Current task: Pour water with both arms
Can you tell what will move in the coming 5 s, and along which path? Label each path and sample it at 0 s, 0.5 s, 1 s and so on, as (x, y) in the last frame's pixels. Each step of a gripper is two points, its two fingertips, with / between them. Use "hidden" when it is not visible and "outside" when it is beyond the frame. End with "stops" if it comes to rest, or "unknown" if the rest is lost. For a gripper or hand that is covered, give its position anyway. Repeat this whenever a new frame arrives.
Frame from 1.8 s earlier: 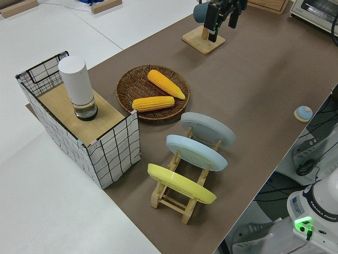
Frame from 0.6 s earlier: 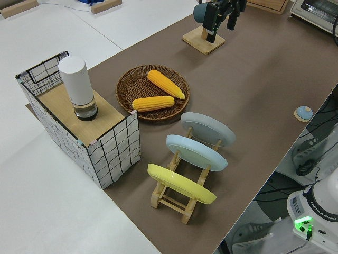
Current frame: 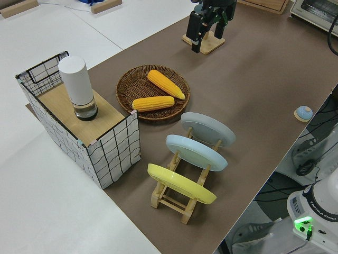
robot's left gripper: (213, 41)/(192, 53) (191, 61)/(165, 74) (174, 81)/(143, 94) (160, 92)/(128, 108) (136, 94)/(104, 111) (116, 92)/(85, 110) (103, 85)/(75, 104) (97, 83)/(70, 101) (96, 85)/(69, 103) (94, 87)/(68, 105) (94, 86)/(68, 105)
robot's right gripper: outside outside outside outside outside outside outside/(231, 1) outside/(229, 1) outside/(229, 1) outside outside

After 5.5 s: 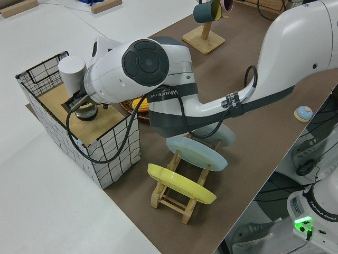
clear bottle with white sleeve: (79, 88) (78, 88) (78, 88) (78, 88) (78, 88) (77, 86) (74, 82) (72, 78) (73, 75) (75, 72) (78, 67)
robot's left gripper: (91, 88)/(69, 104) (88, 90)/(70, 102) (88, 90)/(70, 102) (88, 90)/(70, 102) (88, 90)/(70, 102) (86, 85)/(67, 98) (84, 83)/(65, 96) (83, 79)/(64, 91) (84, 77)/(65, 90) (86, 76)/(67, 89) (90, 69)/(71, 82)

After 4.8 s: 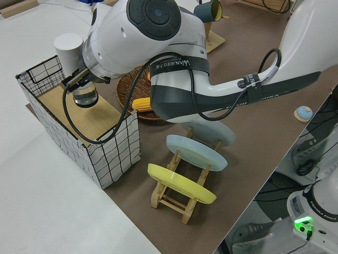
clear bottle with white sleeve: (77, 70) (80, 63) (83, 55) (104, 41) (125, 30) (155, 30) (183, 33) (199, 48) (207, 52) (213, 54) (217, 55)
robot's left gripper: (88, 73)/(69, 86) (91, 67)/(72, 80) (96, 60)/(76, 73) (107, 47)/(88, 61) (131, 32)/(113, 46) (162, 29)/(148, 41) (188, 35)/(176, 47) (204, 51)/(193, 63) (212, 60)/(202, 72) (218, 59)/(209, 70) (220, 59)/(211, 70)
robot's right gripper: outside outside outside outside outside (271, 4)/(270, 4) (270, 7)/(270, 7) (260, 18)/(259, 18) (245, 41)/(245, 41) (233, 56)/(232, 56) (231, 65)/(231, 65)

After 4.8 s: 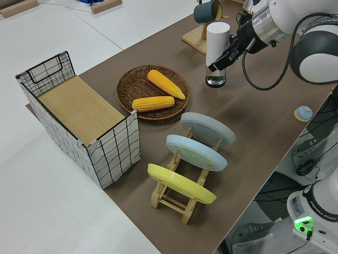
clear bottle with white sleeve: (217, 55) (217, 55) (217, 56) (217, 57) (220, 57) (223, 58) (229, 59) (235, 60) (240, 62) (241, 67) (241, 71)
robot's left gripper: (220, 59)/(211, 69) (220, 59)/(211, 70) (220, 60)/(211, 71) (220, 61)/(211, 71) (223, 60)/(213, 70) (226, 62)/(217, 72) (230, 63)/(221, 72) (240, 64)/(230, 72) (246, 65)/(235, 73) (247, 69)/(237, 77) (244, 77)/(234, 84)
robot's right gripper: (232, 60)/(231, 60) (229, 73)/(229, 73) (229, 74)/(228, 74) (230, 74)/(226, 75) (235, 71)/(222, 73) (240, 56)/(227, 58) (255, 12)/(247, 18) outside/(261, 0) outside outside outside

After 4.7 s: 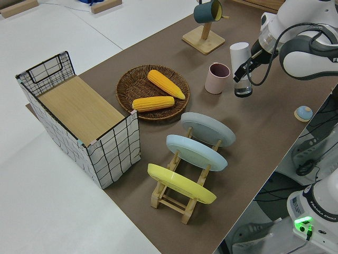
clear bottle with white sleeve: (241, 69) (241, 72) (240, 74) (240, 76) stops
robot's left gripper: (246, 72)/(236, 80) (243, 76)/(233, 84) (243, 76)/(232, 83) (246, 80)/(235, 87) stops

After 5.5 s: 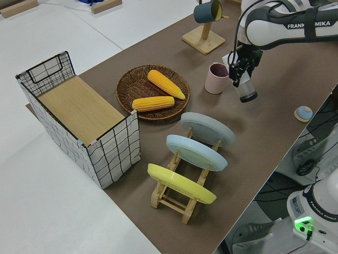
clear bottle with white sleeve: (240, 77) (239, 75) (239, 74) (237, 71) (230, 66) (224, 61) (209, 45) (179, 30) (138, 38) (104, 51) (84, 73)
robot's left gripper: (246, 79)/(236, 87) (247, 78)/(236, 85) (246, 75)/(236, 82) (245, 77)/(235, 85) (244, 77)/(234, 85) (232, 66)/(222, 75) (213, 52)/(205, 61) (185, 26)/(175, 36) (144, 24)/(132, 33) (113, 58)/(96, 69) (96, 76)/(77, 89)

